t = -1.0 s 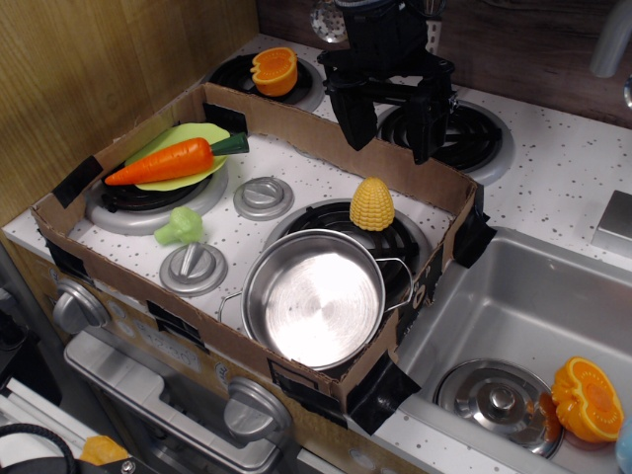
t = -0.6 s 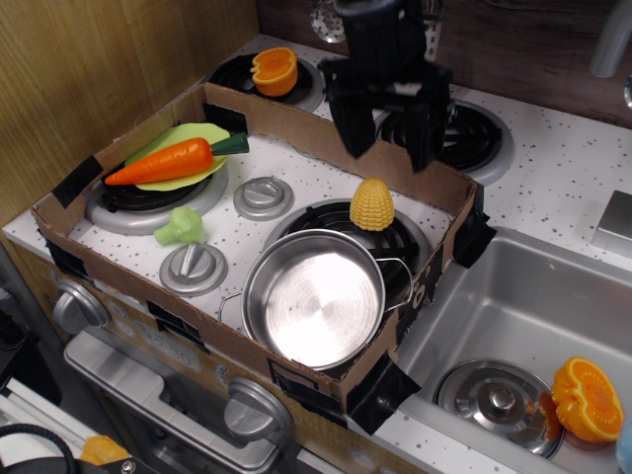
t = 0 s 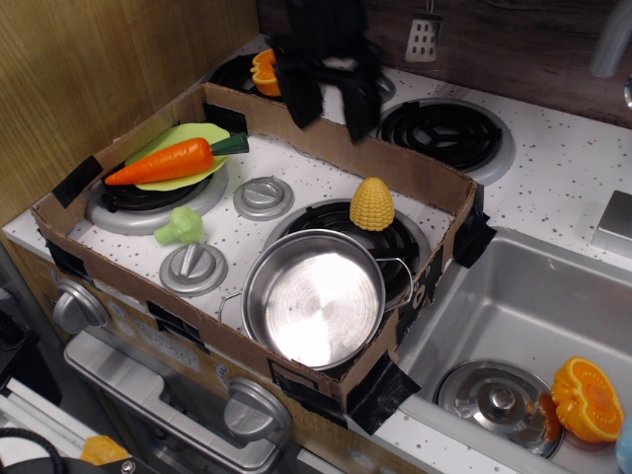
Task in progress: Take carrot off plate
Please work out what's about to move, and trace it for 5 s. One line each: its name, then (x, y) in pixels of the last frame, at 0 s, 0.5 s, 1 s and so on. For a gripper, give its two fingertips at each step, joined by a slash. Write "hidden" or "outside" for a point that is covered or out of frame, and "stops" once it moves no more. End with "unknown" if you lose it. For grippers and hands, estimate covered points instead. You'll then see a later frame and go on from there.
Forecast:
orange toy carrot: (178, 161) (178, 161) (178, 161) (178, 161) (178, 161) (179, 166) (178, 146) (235, 113) (308, 83) (311, 97) (321, 109)
black robot gripper: (302, 128)/(357, 140) (235, 117)/(274, 138) (184, 146)/(220, 173) (167, 124)/(201, 153) (165, 135)/(199, 164) (171, 158)/(197, 182) (172, 138)/(199, 162) (222, 116)/(258, 127) (286, 100)/(334, 93) (317, 101)/(300, 118) (333, 109)/(306, 135)

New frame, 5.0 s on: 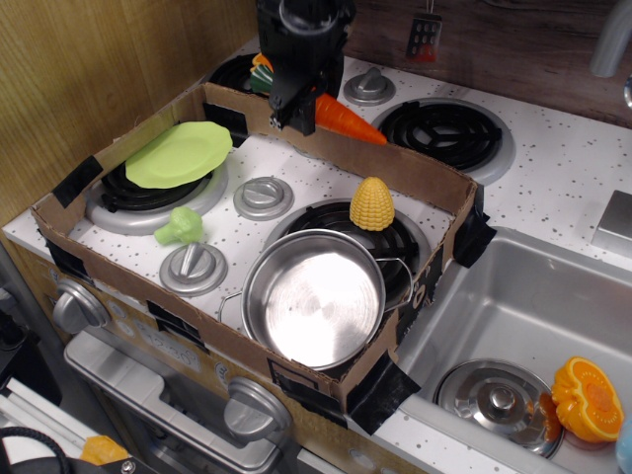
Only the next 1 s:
orange toy carrot: (321, 109) (328, 122) (328, 149)
black robot gripper: (333, 109)/(306, 135) (339, 120)/(315, 148) (342, 134)/(315, 167)

